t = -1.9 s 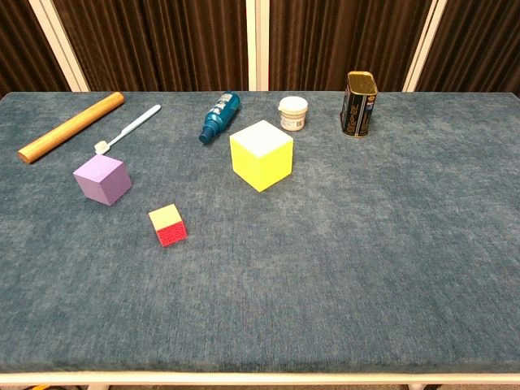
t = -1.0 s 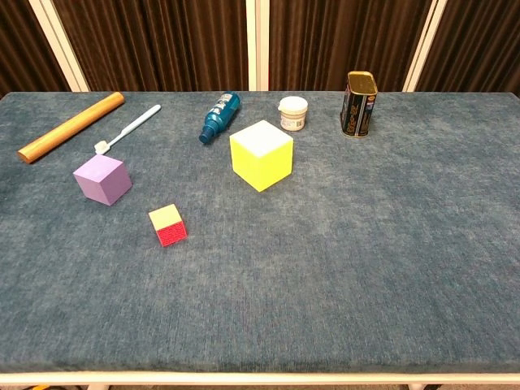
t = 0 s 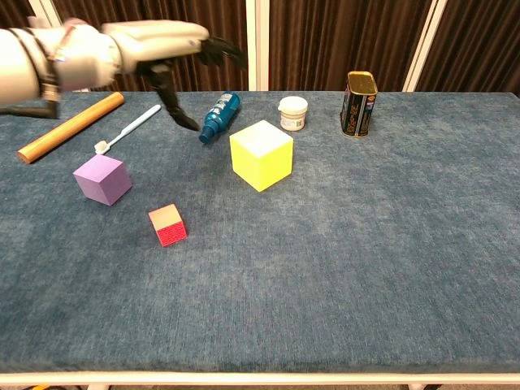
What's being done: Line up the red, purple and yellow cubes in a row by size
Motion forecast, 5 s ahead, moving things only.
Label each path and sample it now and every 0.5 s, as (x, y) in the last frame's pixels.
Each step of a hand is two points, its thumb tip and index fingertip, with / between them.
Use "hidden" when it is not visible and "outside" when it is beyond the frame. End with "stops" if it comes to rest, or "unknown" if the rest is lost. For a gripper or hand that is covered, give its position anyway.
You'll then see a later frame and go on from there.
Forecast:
large yellow cube: (262, 155) (262, 155) (262, 155) (249, 153) (235, 148) (237, 151) stops
medium purple cube: (103, 180) (103, 180) (103, 180) (103, 180) (103, 180) (103, 180) (103, 180) (103, 180) (110, 171) (135, 159) (167, 157)
five-fingered robot hand: (198, 128)/(245, 67) (236, 163)/(289, 119) (240, 166)/(290, 130) (228, 163)/(277, 138) (201, 149)/(264, 125) (194, 130)/(259, 70) (133, 155)/(185, 94) (93, 188)/(132, 146) (103, 185)/(125, 150) (134, 171)/(145, 139) (171, 168)/(176, 137)

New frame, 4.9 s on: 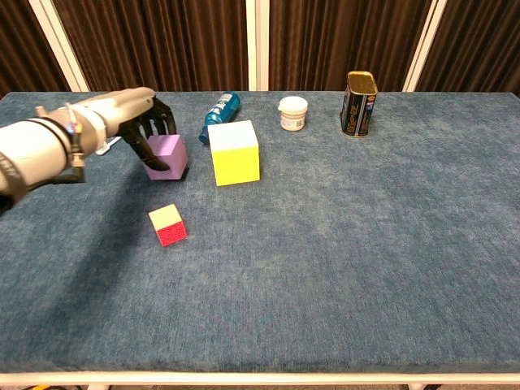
medium purple cube: (165, 157) (175, 158) (186, 160) (193, 162) (193, 162) (193, 162) (199, 161) stops
five-fingered robot hand: (168, 168)/(174, 136) (181, 168)/(184, 137) (192, 169)/(195, 137) (187, 161)/(196, 116) (157, 156)/(183, 90) (169, 167)/(199, 101) (179, 167)/(208, 102) (154, 151)/(184, 87) (136, 187)/(178, 134) (152, 229)/(194, 195) (162, 237)/(190, 217)

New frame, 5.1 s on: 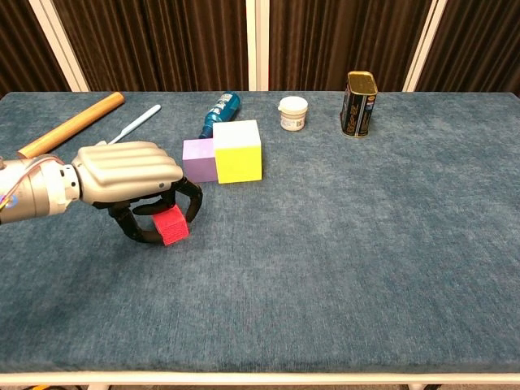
small red cube: (170, 224) (156, 189) (141, 160) (149, 161) (156, 164) (161, 167) (161, 167) (161, 167) (161, 167) (166, 168) (173, 167)
five-fingered robot hand: (162, 238)/(188, 221) (154, 201)/(170, 180) (144, 168)/(152, 147) (155, 168)/(160, 149) (162, 170)/(166, 151) (158, 172)/(168, 143) (119, 169)/(145, 113) (129, 169)/(152, 111) (145, 169)/(165, 112) (153, 170)/(172, 114) (160, 170)/(179, 113)

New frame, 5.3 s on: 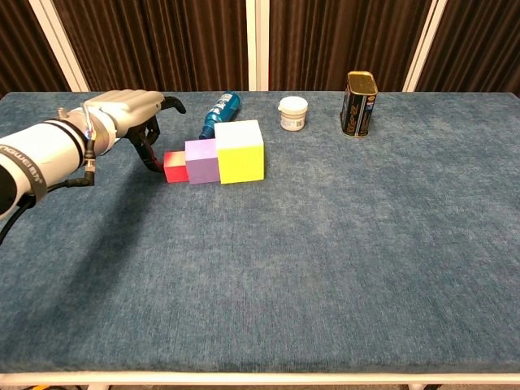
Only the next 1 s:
five-fingered robot hand: (164, 170)/(184, 113) (166, 170)/(186, 113) (112, 140)/(130, 72)

